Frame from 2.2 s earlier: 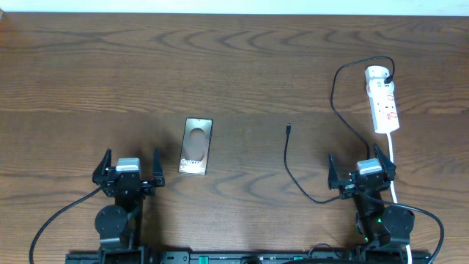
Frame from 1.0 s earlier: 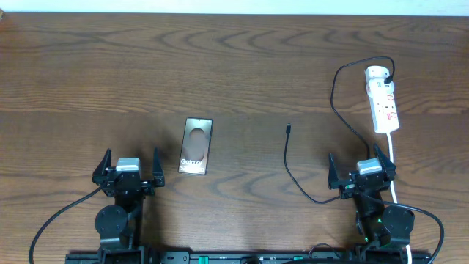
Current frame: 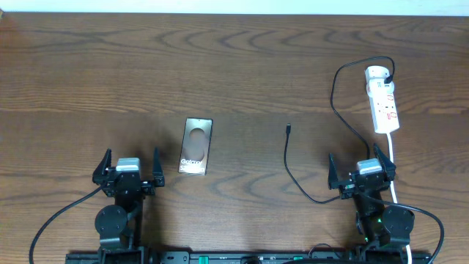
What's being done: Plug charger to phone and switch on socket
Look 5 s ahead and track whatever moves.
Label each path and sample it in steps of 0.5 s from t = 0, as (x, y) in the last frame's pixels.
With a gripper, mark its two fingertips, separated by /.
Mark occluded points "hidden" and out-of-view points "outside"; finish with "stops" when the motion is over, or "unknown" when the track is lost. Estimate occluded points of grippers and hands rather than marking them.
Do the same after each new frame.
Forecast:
robot's left gripper: (112, 151)/(153, 150) (112, 151)/(153, 150) (112, 151)/(153, 150) (112, 151)/(153, 150) (112, 151)/(153, 150) (112, 151)/(153, 150) (112, 151)/(153, 150) (112, 150)/(154, 150) (113, 151)/(153, 149) (112, 126)/(154, 127) (143, 114)/(179, 118)

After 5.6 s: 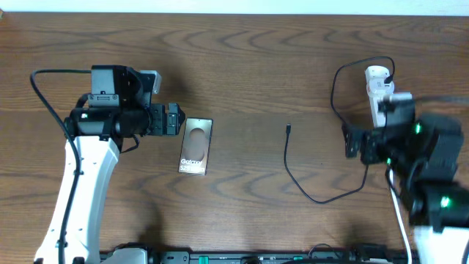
robot's left gripper: (147, 114)/(182, 117) (164, 126)/(199, 129) (175, 139)/(208, 142) (177, 145)/(210, 148) (183, 147)/(215, 151) (184, 144)/(216, 147) (188, 145)/(214, 147) (188, 145)/(212, 147) (185, 139)/(209, 141) (185, 138)/(209, 138) (179, 145)/(202, 135)
robot's right gripper: (344, 123)/(386, 117) (337, 109)/(376, 100) (333, 109)/(371, 100) (331, 111)/(368, 103) stops

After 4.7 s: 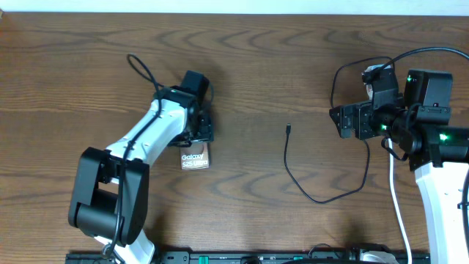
Galaxy smartphone: (193, 141) (198, 141) (204, 139) (214, 126) (224, 117) (232, 115) (229, 115) stops
robot's left gripper: (180, 140)/(204, 138) (186, 147)/(206, 133) (200, 149)/(216, 130) (214, 135)/(224, 112) (224, 129)/(230, 104) (235, 128)/(239, 101) (228, 127)/(232, 101) (220, 126)/(223, 101) (223, 126)/(226, 101) stops
robot's right gripper: (331, 112)/(368, 104) (331, 112)/(368, 104) (331, 110)/(368, 105) (334, 97)/(366, 108) (319, 94)/(348, 106) (316, 93)/(344, 106) (297, 92)/(325, 101) (246, 101)/(267, 100) (222, 112)/(241, 108) (224, 111)/(234, 109) (227, 110)/(233, 109)

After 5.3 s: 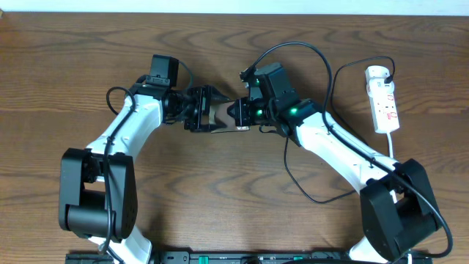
Galaxy smartphone: (226, 117) (239, 109) (258, 92) (275, 75) (278, 72) (278, 67) (276, 61) (264, 51) (247, 42) (238, 44) (231, 45)
robot's left gripper: (226, 124)/(228, 103) (227, 110)/(227, 109) (227, 95)/(231, 89) (227, 87)/(232, 80) (226, 86)/(230, 79) (225, 86)/(231, 76) (225, 83)/(231, 72) (232, 59)/(234, 46) (236, 53)/(237, 39) (235, 49)/(235, 35) (232, 38)/(232, 36)
robot's right gripper: (230, 111)/(230, 111) (237, 106)/(237, 106) (270, 81)/(270, 81) (284, 69)/(284, 69) (287, 66)/(287, 66) (287, 60)/(287, 60) (289, 57)/(290, 57) (274, 41)/(274, 42) (255, 41)/(256, 41) (241, 44)/(241, 44) (240, 43)/(240, 43)

